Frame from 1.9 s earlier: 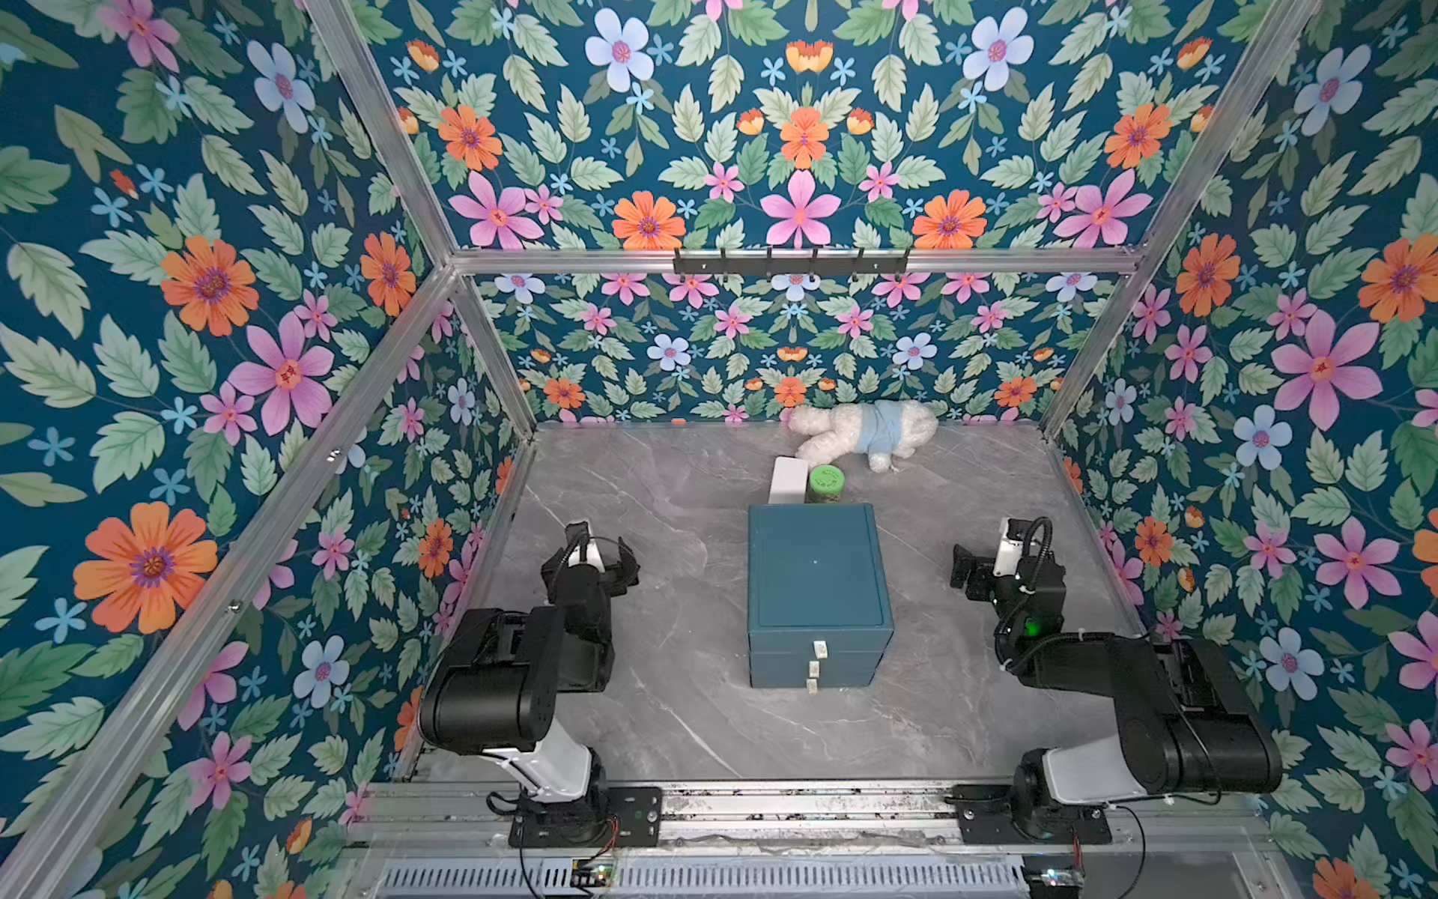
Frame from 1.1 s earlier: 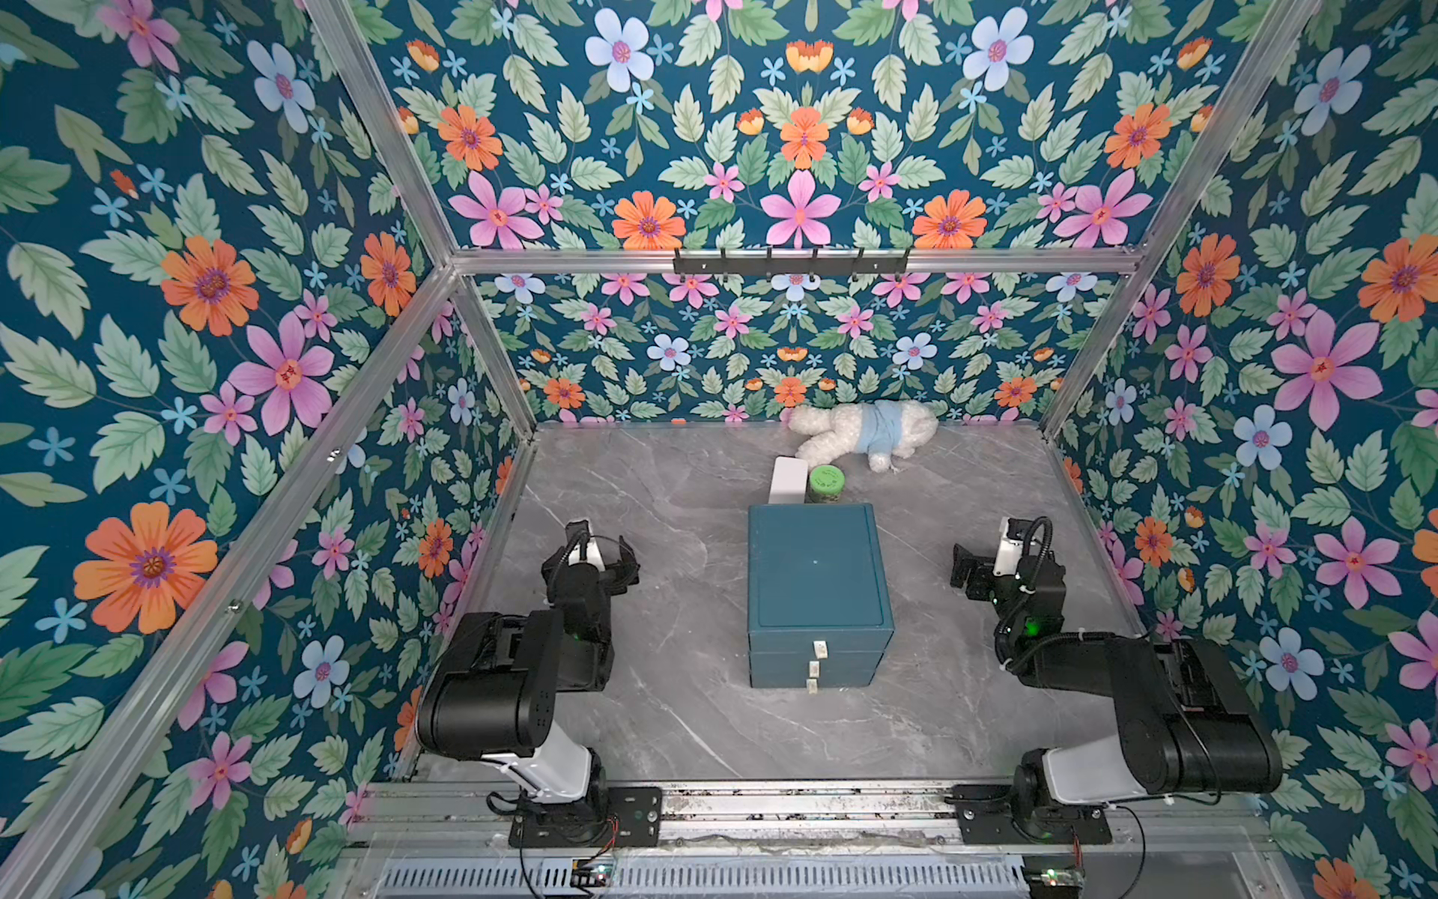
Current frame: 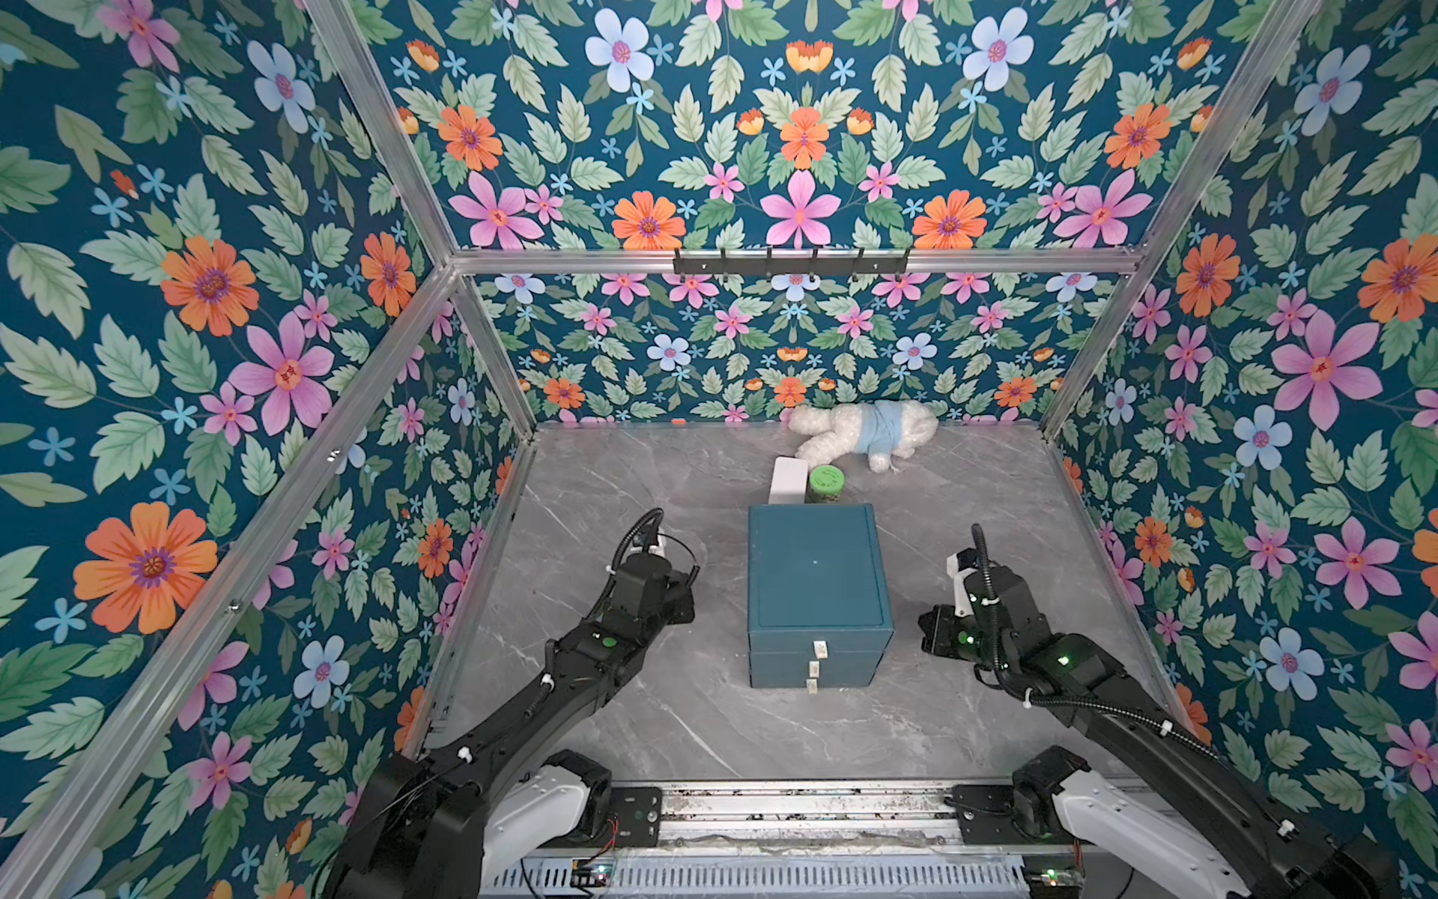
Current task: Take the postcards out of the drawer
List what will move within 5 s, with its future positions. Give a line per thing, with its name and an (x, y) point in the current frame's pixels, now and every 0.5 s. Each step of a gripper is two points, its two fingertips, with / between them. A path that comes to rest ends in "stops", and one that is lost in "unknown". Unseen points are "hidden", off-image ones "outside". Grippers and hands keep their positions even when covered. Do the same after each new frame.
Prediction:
teal drawer cabinet: (818, 593) (818, 593) (809, 562) (768, 530) (741, 518) stops
teal drawer with white pull tab: (818, 584) (818, 584) (809, 551) (770, 517) (744, 505) (739, 503) (739, 503) (739, 503) (739, 503) (755, 521) (775, 542)
robot's left gripper: (676, 580)/(677, 579) (731, 646)/(731, 645) (732, 623)/(732, 623) (720, 602)/(721, 601) (689, 570)/(689, 570) (629, 532)/(630, 532) (584, 462)/(635, 446) (632, 454)/(677, 450) stops
robot's right gripper: (920, 621)/(920, 621) (887, 631)/(887, 631) (883, 607)/(883, 607) (863, 537)/(863, 537) (840, 486)/(840, 486) (856, 532)/(869, 530) (816, 562)/(835, 555) (782, 540)/(798, 534) (772, 540)/(786, 536) (780, 542)/(781, 541) (814, 577)/(814, 576)

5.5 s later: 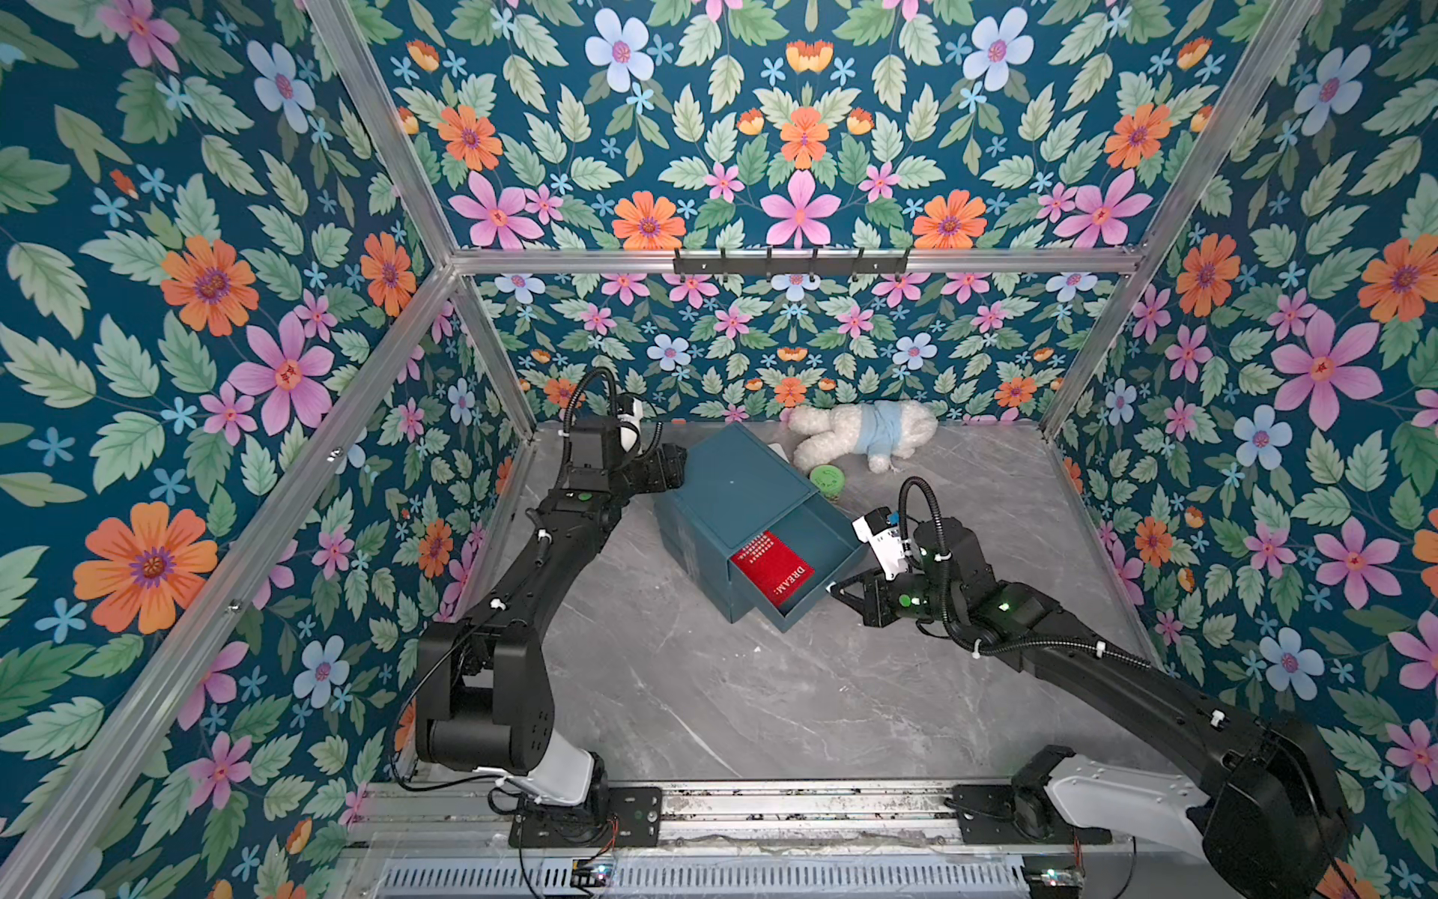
robot's left gripper: (640, 457)/(683, 454) (639, 458)/(682, 454) (638, 458)/(681, 454) (639, 458)/(682, 454) (639, 458)/(682, 454) (639, 458)/(682, 453) (639, 458)/(682, 453) (639, 458)/(682, 453) (639, 459)/(682, 454) (620, 453)/(673, 446) (630, 516)/(676, 499)
robot's right gripper: (833, 592)/(834, 592) (844, 580)/(857, 575) (799, 539)/(818, 531) (780, 552)/(809, 533) (764, 566)/(792, 544) (754, 566)/(779, 549) (755, 561)/(774, 552) (754, 563)/(769, 558) (757, 559)/(770, 556) (761, 553)/(782, 547) (758, 559)/(791, 545)

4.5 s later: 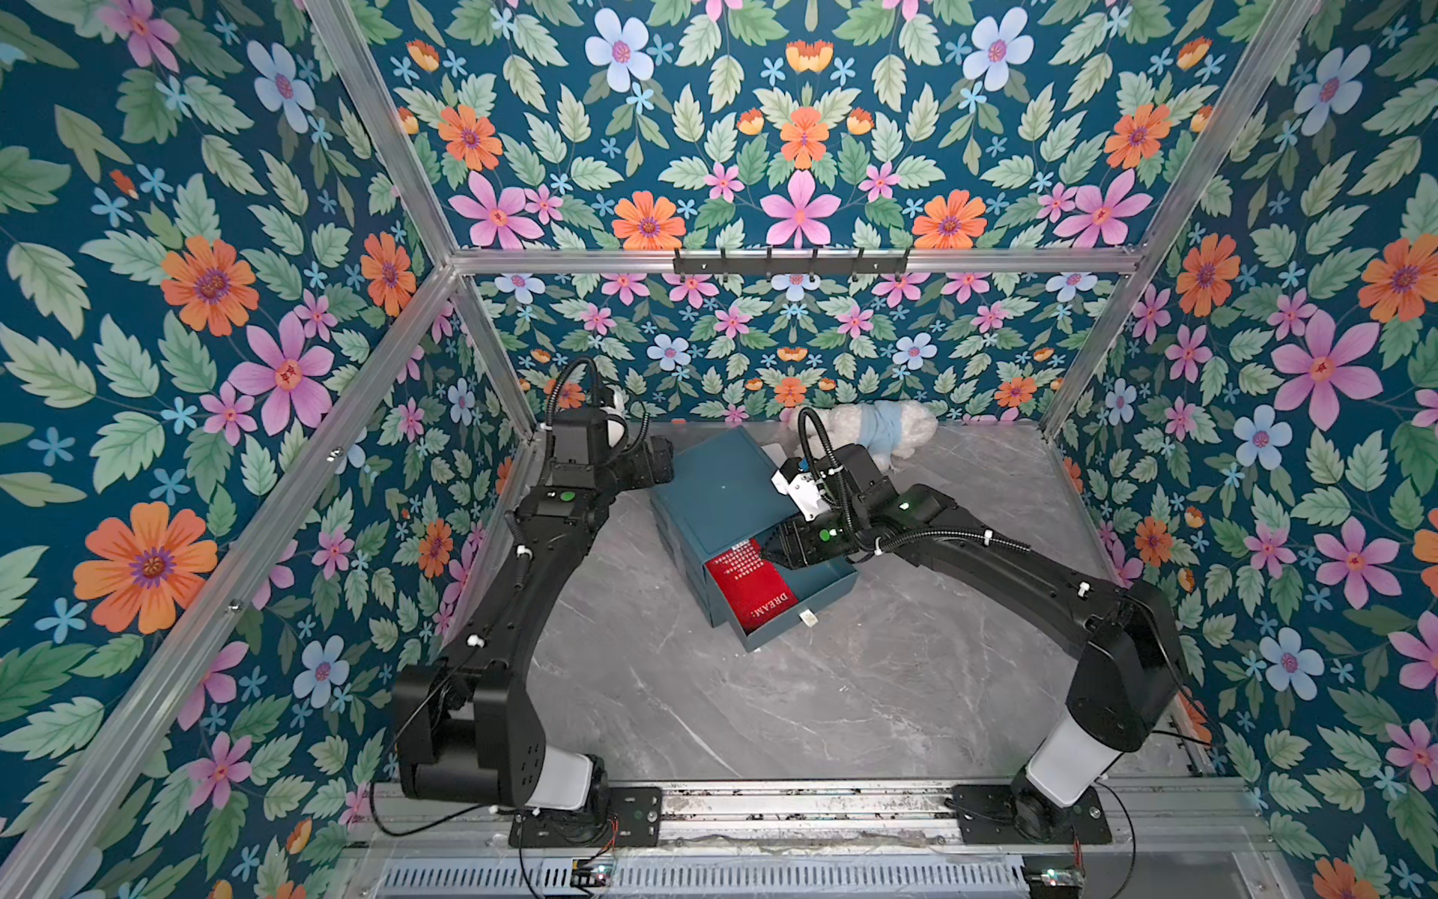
teal drawer with white pull tab: (780, 578) (783, 578) (784, 578) (772, 587) (763, 589) (762, 589) (762, 589) (759, 589) (753, 591) stops
red postcard: (750, 584) (756, 586) (755, 585) (739, 586) (729, 587) (728, 585) (729, 584) (726, 584) (721, 584) stops
robot's left gripper: (620, 453)/(673, 446) (630, 516)/(676, 499) (672, 516)/(707, 497) (685, 521)/(719, 501) stops
robot's right gripper: (761, 553)/(782, 547) (758, 559)/(791, 545) (750, 571)/(784, 554) (734, 576)/(764, 565) (730, 564)/(755, 561) (731, 560)/(752, 560) (737, 559)/(758, 565) (735, 553)/(751, 558) (737, 561)/(751, 566) (732, 568)/(750, 571) (737, 566)/(738, 566)

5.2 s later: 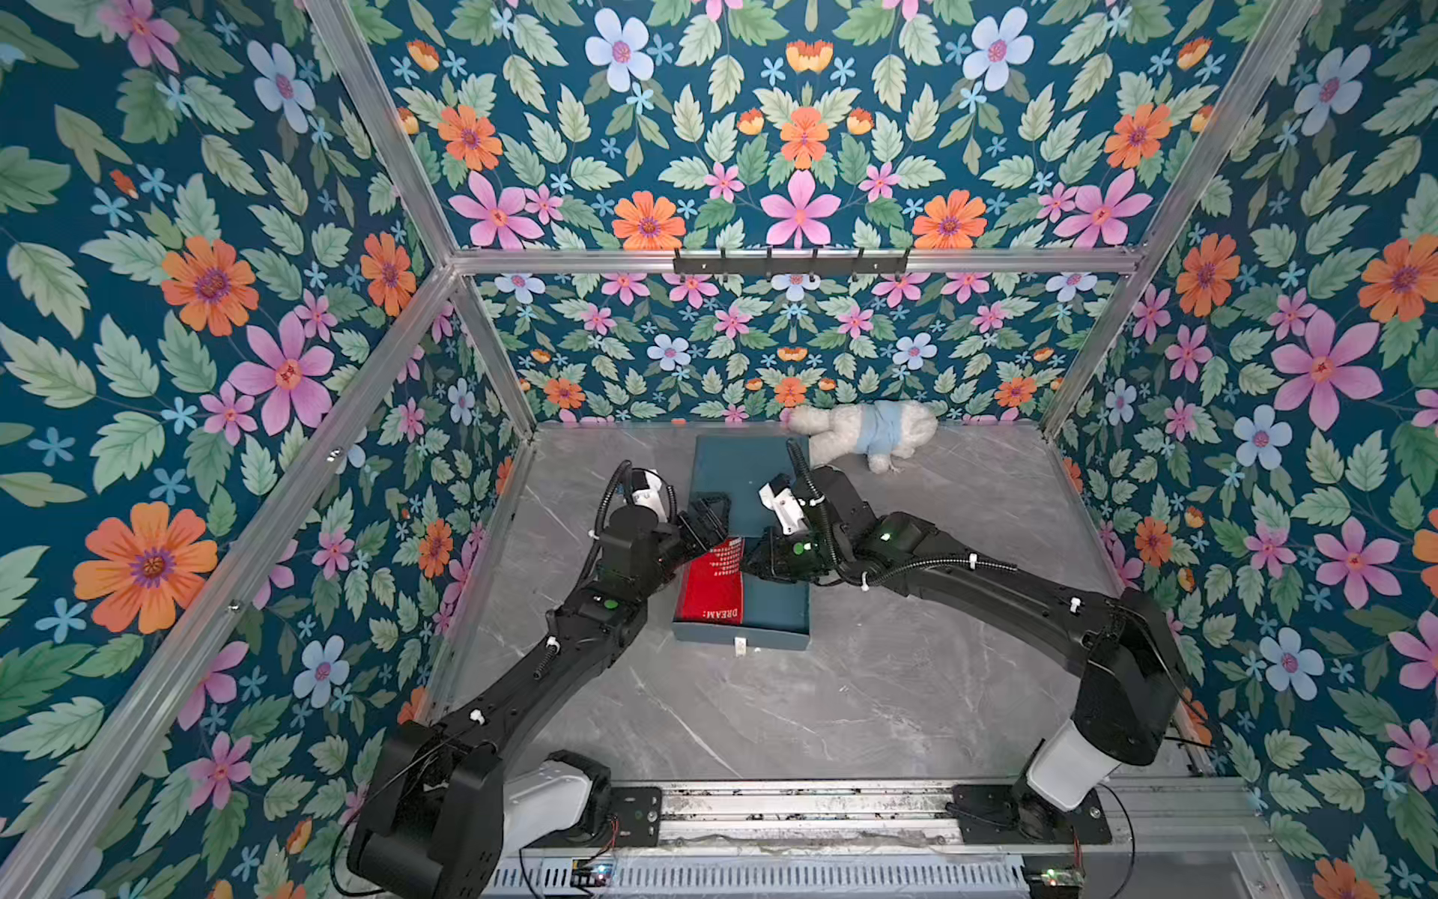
teal drawer cabinet: (748, 526) (748, 526) (750, 524) (753, 524) (753, 524) (753, 524) (754, 522) (755, 521) (758, 513) (761, 506) (764, 499)
teal drawer with white pull tab: (744, 589) (744, 589) (744, 587) (744, 587) (743, 587) (742, 587) (745, 585) (746, 584) (759, 576) (779, 569) (801, 562)
red postcard: (712, 582) (714, 582) (717, 580) (717, 580) (714, 578) (711, 576) (734, 574) (744, 575) (754, 567) (769, 561) (783, 555)
robot's left gripper: (693, 520)/(731, 500) (694, 521)/(731, 501) (696, 518)/(733, 498) (698, 516)/(734, 496) (699, 515)/(734, 495) (698, 513)/(734, 493) (698, 511)/(734, 492) (692, 505)/(732, 489) (689, 519)/(732, 507) (709, 558)/(747, 547) (729, 551)/(763, 540)
robot's right gripper: (740, 566)/(740, 566) (733, 564)/(747, 567) (731, 564)/(749, 565) (733, 573)/(754, 573) (725, 560)/(746, 563) (739, 557)/(742, 558) (763, 553)/(763, 553) (769, 550)/(769, 550) (778, 539)/(780, 539) (796, 515)/(812, 516) (783, 531)/(817, 530)

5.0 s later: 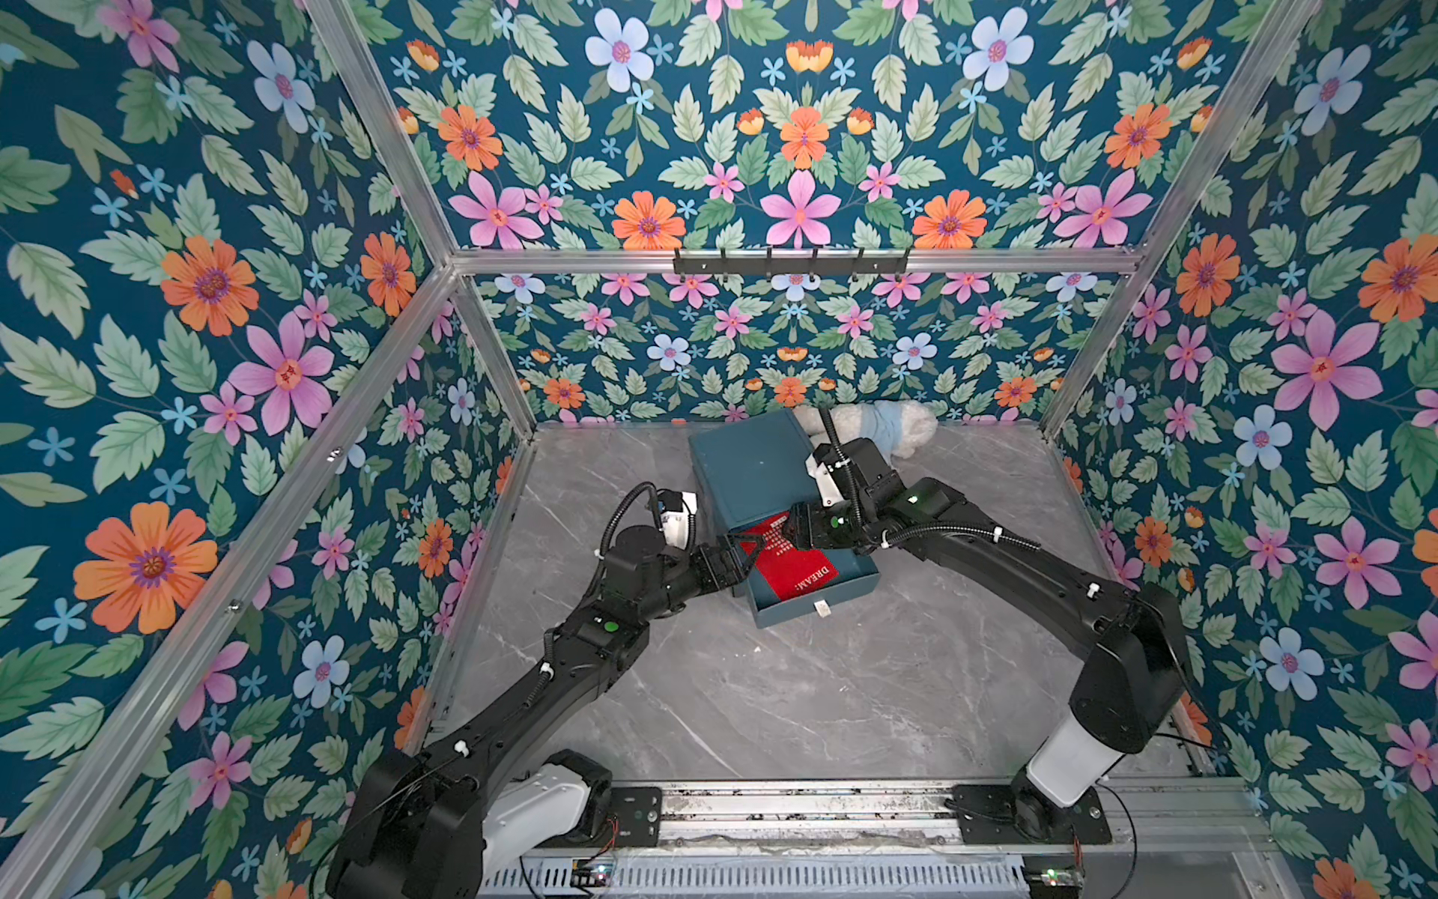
red postcard: (784, 555) (775, 560) (771, 560) (773, 561) (776, 558) (804, 544) (876, 509) (930, 503) (896, 519) (892, 531) (892, 535)
robot's left gripper: (730, 551)/(764, 540) (730, 549)/(764, 537) (729, 549)/(763, 536) (732, 544)/(766, 531) (723, 537)/(760, 525) (709, 521)/(751, 510) (689, 515)/(735, 502) (659, 506)/(705, 487) (653, 506)/(697, 484) (653, 503)/(697, 482) (652, 488)/(696, 467)
robot's right gripper: (784, 532)/(817, 530) (775, 542)/(808, 539) (763, 537)/(790, 539) (764, 536)/(783, 541) (781, 534)/(781, 534) (808, 532)/(808, 532) (901, 490)/(901, 491) (944, 497)/(944, 497) (907, 509)/(907, 509) (908, 524)/(918, 535) (932, 514)/(951, 527)

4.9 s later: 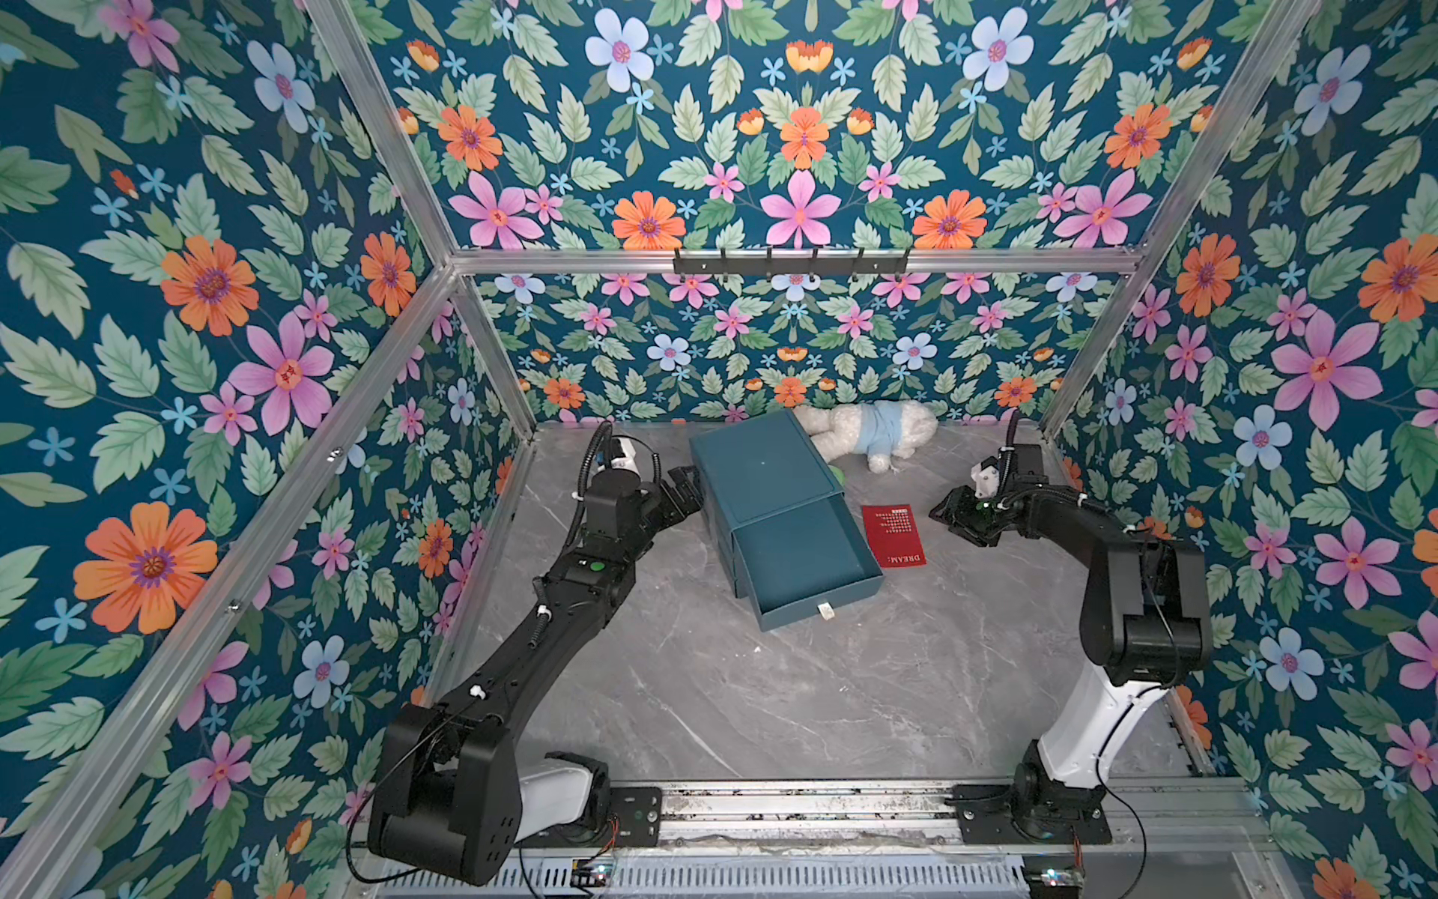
teal drawer with white pull tab: (804, 562) (804, 562) (804, 562) (804, 562) (796, 541) (786, 515) (769, 491) (764, 483) stops
robot's right gripper: (931, 514)/(949, 527) (916, 531)/(940, 538) (870, 622)/(894, 620) (828, 615)/(848, 613) (815, 602)/(817, 602) (805, 565)/(805, 565) (786, 533)/(787, 533) (777, 524)/(792, 525) (794, 565)/(809, 567) (775, 556)/(788, 558) (779, 554)/(790, 556)

